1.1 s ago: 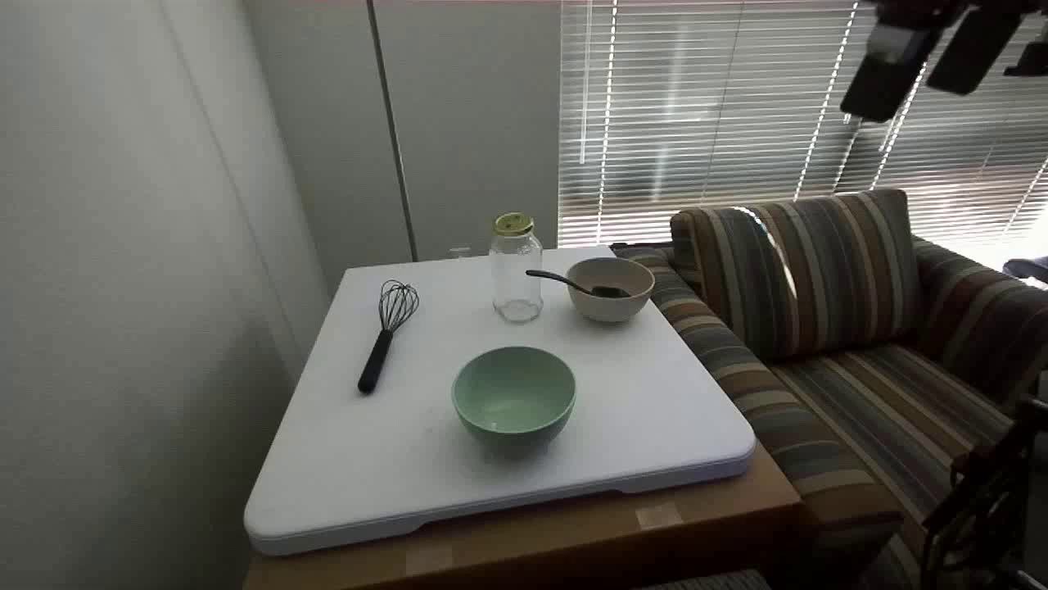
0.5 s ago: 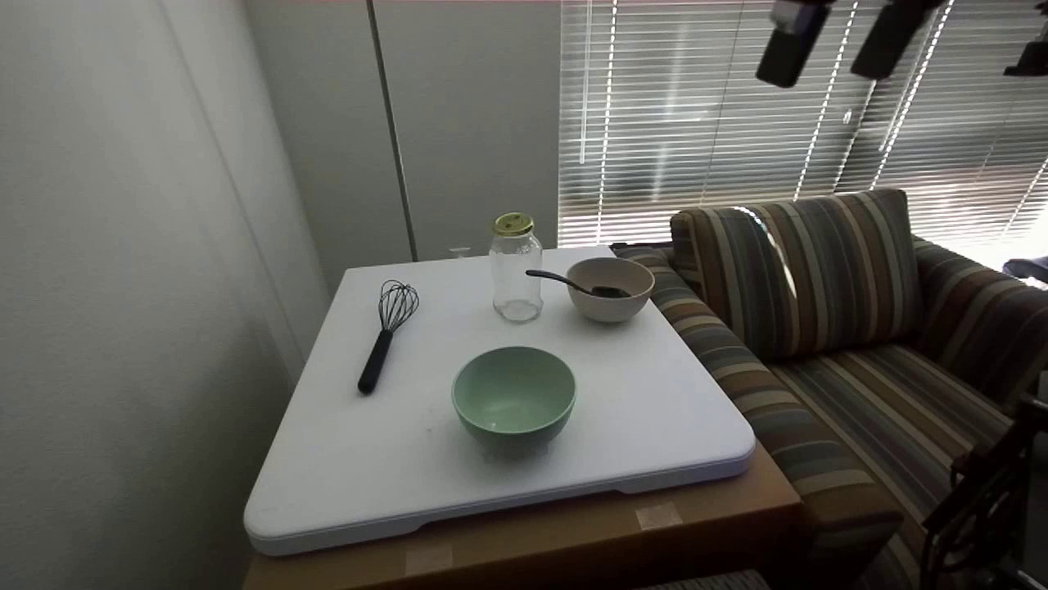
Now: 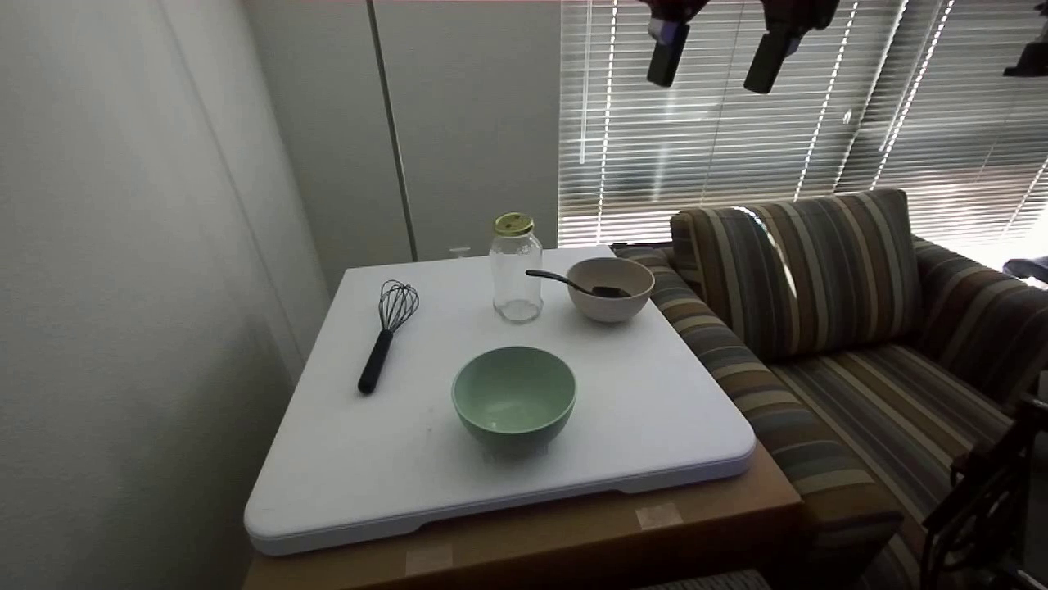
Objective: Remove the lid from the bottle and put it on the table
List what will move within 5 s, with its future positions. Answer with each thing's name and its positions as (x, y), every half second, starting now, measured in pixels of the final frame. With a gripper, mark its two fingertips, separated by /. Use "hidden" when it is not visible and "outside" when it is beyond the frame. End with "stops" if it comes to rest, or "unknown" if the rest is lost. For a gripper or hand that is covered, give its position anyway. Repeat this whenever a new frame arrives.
gold jar lid: (514, 225) (514, 225) (514, 225) (514, 225) (514, 225) (514, 225) (514, 225) (514, 225) (514, 225) (506, 220) (486, 198)
gripper: (746, 83)/(659, 76) (745, 82)/(656, 75) (718, 85)/(628, 75) (645, 107)/(568, 102) (582, 141)/(517, 139) (552, 163)/(496, 157) (548, 198)/(499, 189) (540, 222)/(498, 208) (537, 234)/(500, 219) (526, 229)/(497, 216) (510, 209)/(477, 196)

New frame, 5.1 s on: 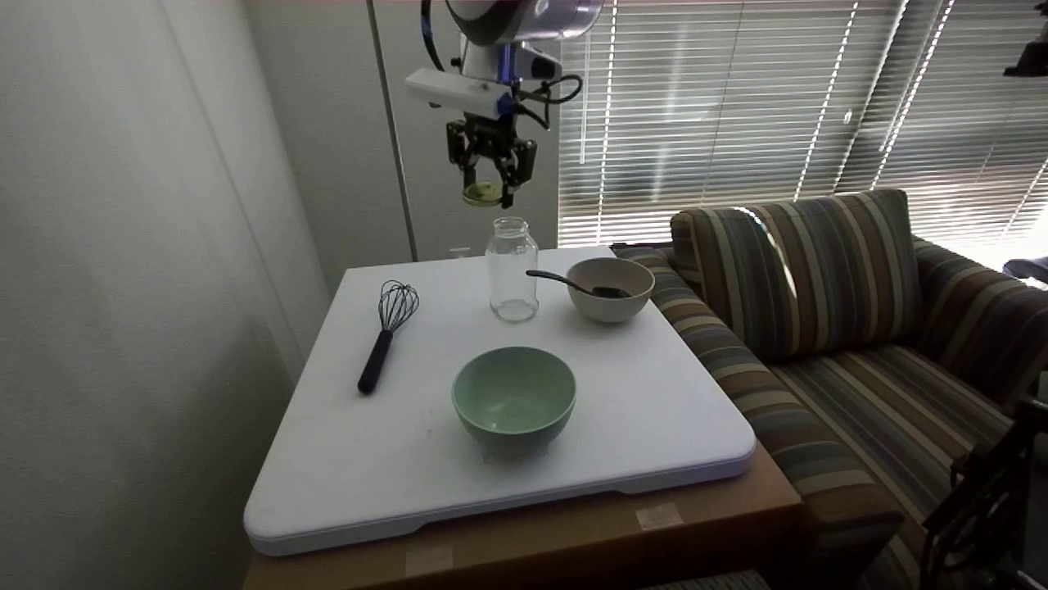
gold jar lid: (483, 195) (470, 184) (457, 174) (481, 188) (529, 232) (583, 281) (637, 331) (622, 345) (607, 360) stops
gripper: (505, 204)/(471, 192) (468, 179)/(426, 166) (475, 180)/(430, 165) (511, 205)/(469, 190) (536, 238)/(493, 225) (603, 299)/(566, 283) (655, 344)/(628, 321) (635, 375)/(611, 351) (616, 375)/(603, 351) (606, 372)/(591, 341) (593, 321)/(568, 291)

